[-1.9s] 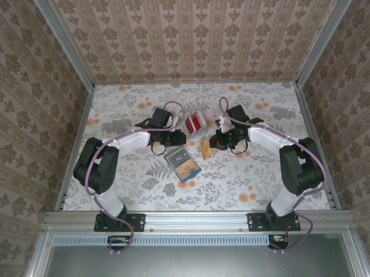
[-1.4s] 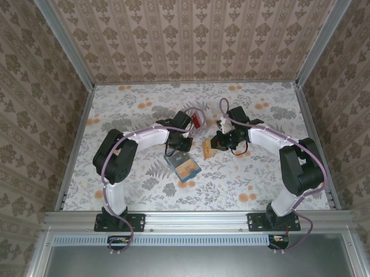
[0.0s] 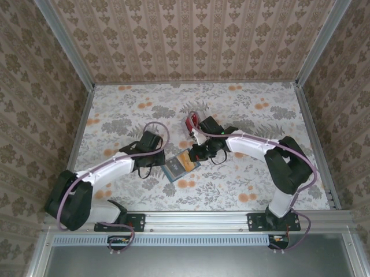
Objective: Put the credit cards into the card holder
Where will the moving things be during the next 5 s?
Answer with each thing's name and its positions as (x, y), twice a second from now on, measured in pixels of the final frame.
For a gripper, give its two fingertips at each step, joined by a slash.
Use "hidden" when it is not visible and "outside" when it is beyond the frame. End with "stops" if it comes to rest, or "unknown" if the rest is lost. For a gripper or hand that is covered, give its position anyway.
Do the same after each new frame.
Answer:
orange credit card: (184, 159) (184, 159) (184, 159) (183, 159) (183, 159) (188, 157) (186, 159) (185, 162) (185, 165) (180, 166) (180, 165)
robot's left gripper: (160, 158)/(161, 158) (161, 169)/(162, 168) (163, 168)/(164, 167) stops
robot's right gripper: (190, 160)/(190, 160) (187, 158)/(187, 158) (186, 158)/(186, 158) (186, 158)/(186, 158) (186, 158)/(186, 158) (190, 157)/(190, 157) (189, 158)/(189, 158) (190, 163)/(190, 163) (189, 165)/(189, 165) (183, 166)/(183, 166) (186, 163)/(186, 163)

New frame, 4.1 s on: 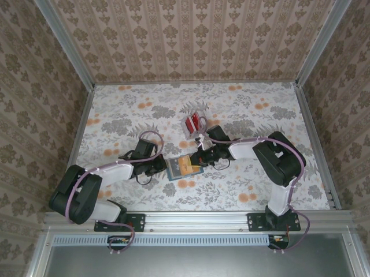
orange credit card: (185, 165) (179, 167) (180, 164) (180, 165) stops
robot's left gripper: (165, 166)/(165, 166) (165, 166)/(165, 166) (165, 166)/(165, 166) (165, 166)/(165, 166) (165, 166)/(165, 166) (163, 167)/(163, 167) (171, 161)/(171, 160) (172, 166)/(172, 166) stops
robot's right gripper: (189, 165)/(189, 165) (183, 166)/(183, 166) (185, 163)/(185, 163) (180, 165)/(180, 165) (179, 166)/(183, 167) (191, 159)/(196, 158) (193, 162)/(199, 161) (193, 163)/(199, 162) (190, 163)/(196, 163) (189, 160)/(194, 161) (186, 159)/(192, 159)

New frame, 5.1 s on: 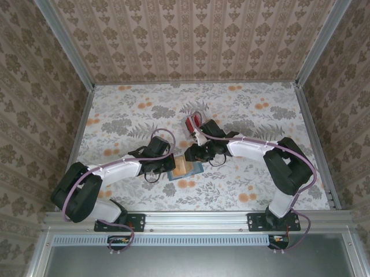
robot's left gripper: (173, 165)/(173, 165) (170, 164)/(170, 164) (155, 163)/(156, 163) (155, 164)/(156, 164) (158, 164)/(159, 164) (169, 157)/(171, 156) (180, 160)/(180, 160) (169, 166)/(169, 166) (176, 145)/(177, 144) (184, 133)/(185, 132) (186, 136)/(188, 136)
robot's right gripper: (185, 160)/(190, 160) (175, 161)/(181, 161) (179, 162)/(185, 162) (170, 166)/(176, 165) (176, 162)/(183, 162) (189, 161)/(196, 161) (197, 157)/(205, 157) (199, 143)/(207, 144) (202, 118)/(210, 118) (198, 117)/(206, 117) (195, 119)/(203, 119)

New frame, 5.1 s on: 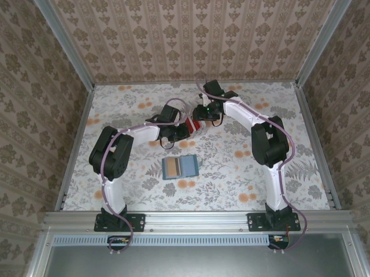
orange credit card: hidden hidden (198, 118) (201, 116) (206, 116) (198, 139) (187, 163) (186, 164) (186, 165) (185, 165) (182, 163)
robot's left gripper: (187, 136)/(188, 136) (187, 136)/(188, 135) (187, 136)/(188, 135) (187, 136)/(188, 135) (187, 131)/(188, 130) (173, 143)/(174, 143) (161, 166)/(163, 165) (162, 169)/(164, 168) stops
robot's right gripper: (195, 119)/(203, 119) (195, 118)/(203, 118) (198, 117)/(203, 118) (202, 116)/(203, 116) (208, 111)/(208, 111) (200, 138)/(200, 138) (187, 162)/(187, 162) (186, 162)/(186, 162) (188, 163)/(188, 163) (187, 164)/(187, 164) (185, 161)/(185, 161)

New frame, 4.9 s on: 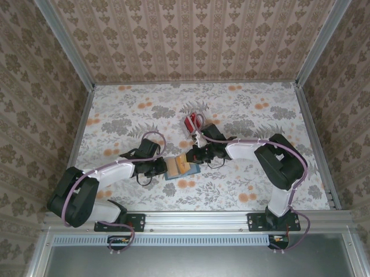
orange credit card: (183, 163) (180, 164) (177, 165) (175, 165) (175, 166) (176, 166) (177, 166) (178, 166) (180, 167) (183, 166) (186, 164)
robot's left gripper: (163, 170)/(165, 169) (163, 170)/(165, 169) (163, 170)/(165, 169) (163, 170)/(165, 169) (163, 170)/(164, 169) (161, 168)/(163, 167) (165, 149)/(167, 149) (167, 156)/(168, 156) (164, 167)/(165, 167) (171, 175)/(172, 174) (178, 176)/(179, 176)
robot's right gripper: (185, 161)/(185, 161) (183, 161)/(183, 161) (181, 162)/(181, 162) (176, 163)/(177, 163) (178, 165)/(183, 164) (191, 162)/(196, 161) (195, 160)/(201, 159) (201, 175)/(204, 174) (197, 166)/(200, 166) (183, 151)/(186, 151) (193, 131)/(198, 131)

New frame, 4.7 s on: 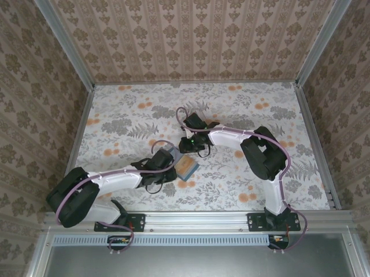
orange credit card: hidden hidden hidden hidden (195, 119) (199, 116) (204, 115) (203, 133) (190, 164) (188, 163) (188, 161)
robot's left gripper: (173, 175)/(174, 175) (182, 176)/(183, 176) (185, 173)/(187, 172) (169, 167)/(171, 166) (167, 168)/(170, 167) (167, 168)/(170, 167) (166, 168)/(168, 167) (163, 165)/(166, 165) (166, 167)/(168, 167) stops
robot's right gripper: (182, 150)/(186, 150) (203, 115)/(209, 116) (197, 117)/(204, 117) (194, 119)/(200, 119) (194, 117)/(200, 117) (198, 116)/(199, 116) (206, 110)/(206, 110) (206, 131)/(207, 131) (193, 161)/(193, 161) (192, 160)/(192, 160) (191, 157)/(191, 157)

